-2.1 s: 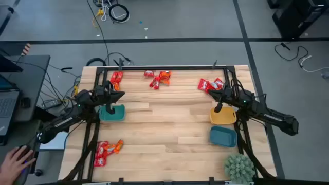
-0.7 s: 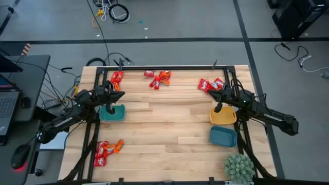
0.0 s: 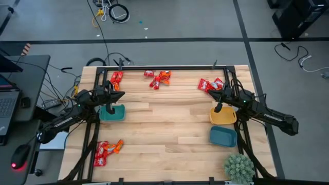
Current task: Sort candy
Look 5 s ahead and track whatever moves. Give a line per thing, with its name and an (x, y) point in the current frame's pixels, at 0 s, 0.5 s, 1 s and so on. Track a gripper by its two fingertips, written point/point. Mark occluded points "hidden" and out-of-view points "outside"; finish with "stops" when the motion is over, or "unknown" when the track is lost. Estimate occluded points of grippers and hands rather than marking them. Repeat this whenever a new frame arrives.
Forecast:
yellow tray: (223, 116) (223, 116) (223, 116) (223, 116) (223, 116) (223, 116) (223, 116) (219, 115) (195, 113) (172, 106) (167, 104)
robot's right gripper: (207, 91)/(207, 91) (207, 91)/(207, 91) (208, 89)/(208, 89) (208, 83)/(208, 83) (202, 87)/(204, 85) (216, 110)/(216, 109) (214, 113)/(214, 113) (207, 117)/(207, 117) (182, 111)/(182, 111) (158, 100)/(158, 100) (180, 89)/(181, 86)

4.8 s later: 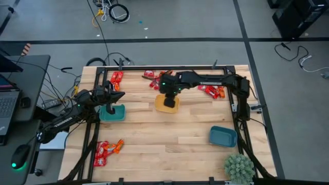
red candy packet: (204, 85) (204, 85) (204, 85) (204, 85) (204, 86) (203, 88) (203, 88) (202, 88) hidden (170, 96) (165, 102)
robot's left gripper: (125, 93)/(125, 93) (126, 95)/(126, 95) (127, 95)/(127, 95) (127, 95)/(127, 95) (127, 95)/(127, 95) (127, 96)/(127, 96) (127, 96)/(127, 96) (127, 97)/(127, 98) (130, 98)/(130, 98) stops
robot's right gripper: (168, 96)/(169, 93) (195, 85)/(198, 81) (201, 85)/(206, 80) (200, 86)/(204, 82) (200, 86)/(201, 85) (195, 89)/(196, 88) (196, 88)/(203, 83) (198, 91)/(204, 87) (191, 86)/(191, 86) (169, 100)/(169, 99) (167, 105)/(167, 104)

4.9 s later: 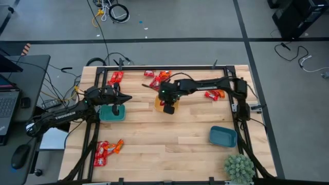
robot's right gripper: (166, 103)/(166, 103) (167, 105)/(167, 104) (167, 110)/(168, 103) (173, 101)/(174, 93) (199, 86)/(201, 83) (216, 85)/(220, 83) (214, 84)/(220, 80) (213, 85)/(214, 85) (206, 89)/(206, 89) (213, 87)/(219, 84) (214, 87)/(219, 86)

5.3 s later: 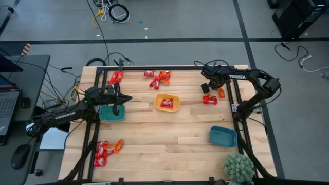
red candy packet: hidden (194, 81) (172, 94) (169, 101) (170, 104) stops
robot's left gripper: (132, 97)/(132, 98) (132, 97)/(132, 98) (132, 97)/(132, 98) (132, 97)/(132, 98) (132, 97)/(132, 98) (132, 95)/(132, 96) (138, 88)/(138, 88) (145, 73)/(145, 73) (143, 71)/(144, 72) (144, 71)/(148, 74) (146, 72)/(146, 72)
robot's right gripper: (214, 88)/(214, 88) (193, 84)/(193, 84) (172, 97)/(172, 97) (170, 103)/(170, 103) (172, 106)/(173, 105) (171, 104)/(172, 99) (171, 100)/(171, 100) stops

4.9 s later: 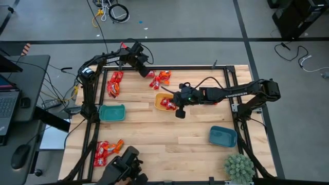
small red candy packet: (150, 75) (148, 77) (148, 76) (148, 76) (151, 81) (156, 90) (161, 98) (161, 101) stops
robot's left gripper: (146, 72)/(146, 72) (147, 70)/(147, 70) (145, 72)/(146, 74) (143, 73)/(146, 78) (147, 74)/(147, 75) (155, 80)/(155, 80) (161, 100)/(161, 100) (159, 97)/(159, 98) (158, 98)/(158, 102) (157, 96)/(157, 100) (153, 92)/(153, 95)
robot's right gripper: (170, 102)/(170, 102) (170, 102)/(170, 102) (170, 102)/(170, 102) (170, 102)/(170, 102) (171, 102)/(171, 102) (175, 97)/(175, 97) (176, 97)/(176, 97) (176, 97)/(176, 97) (176, 97)/(176, 97) (176, 94)/(176, 94) (174, 93)/(174, 93)

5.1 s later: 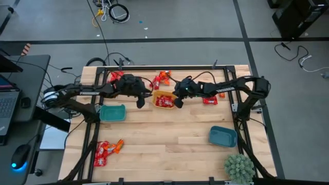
yellow tray: (164, 100) (158, 104) stops
red candy packet: (164, 101) (157, 105) stops
red candy packet: (168, 102) (161, 107) stops
robot's right gripper: (172, 94)/(172, 94) (170, 95)/(170, 95) (171, 80)/(171, 79) (170, 82)/(171, 79) (168, 80)/(169, 76) (168, 78)/(168, 77) (166, 72)/(166, 72) (166, 73)/(168, 68) (166, 76)/(168, 72) stops

